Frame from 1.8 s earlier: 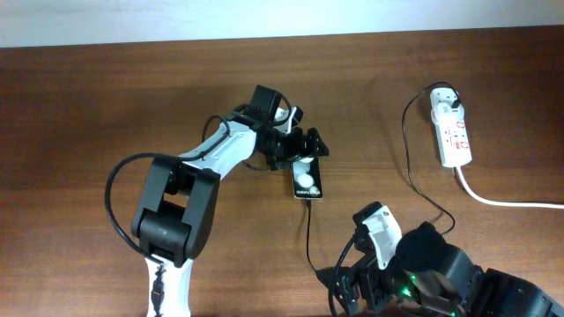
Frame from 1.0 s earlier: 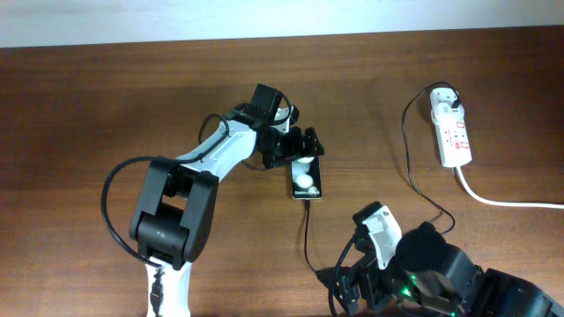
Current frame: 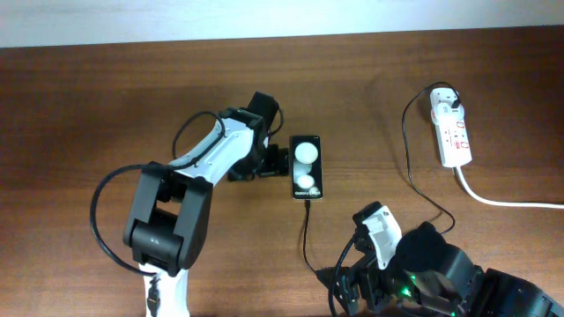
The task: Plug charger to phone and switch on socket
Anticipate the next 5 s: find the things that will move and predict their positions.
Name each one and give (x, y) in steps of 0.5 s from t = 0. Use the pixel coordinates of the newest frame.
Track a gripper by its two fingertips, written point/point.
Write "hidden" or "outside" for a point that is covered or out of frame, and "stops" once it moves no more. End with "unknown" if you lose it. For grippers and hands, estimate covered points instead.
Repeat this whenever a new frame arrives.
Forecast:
robot's left gripper: (247, 179)/(284, 175) (209, 166)/(255, 162) (116, 196)/(173, 176) (95, 223)/(153, 200) outside/(96, 296) outside outside outside stops
robot's right gripper: (318, 273)/(353, 244) (318, 273)/(353, 244) (318, 273)/(353, 244) (323, 246)/(327, 244) (345, 228)/(345, 228) (444, 201)/(444, 202) (484, 151)/(484, 151) (471, 129)/(471, 129) (470, 123)/(470, 123) (467, 124)/(467, 124) (461, 122)/(461, 122)

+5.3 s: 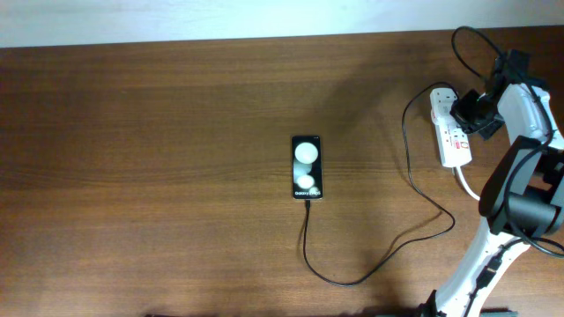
robot's left gripper: outside outside outside outside outside outside outside (44, 301)/(85, 269) (122, 204)/(166, 191) (137, 206)/(181, 197) (137, 206)/(181, 197)
robot's right gripper: (458, 124)/(458, 124) (459, 124)/(459, 124) (465, 117)/(465, 117) (459, 123)/(459, 123) (449, 132)/(449, 132) (494, 101)/(494, 101) outside (552, 58)/(552, 58) outside outside outside

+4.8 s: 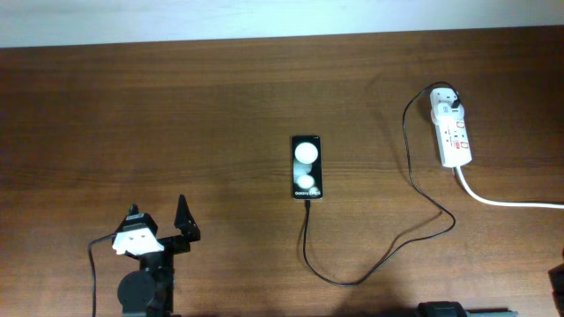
robot's right gripper: outside outside outside outside outside outside outside outside (519, 233)/outside (427, 175)/(469, 175) (398, 187)/(436, 191)

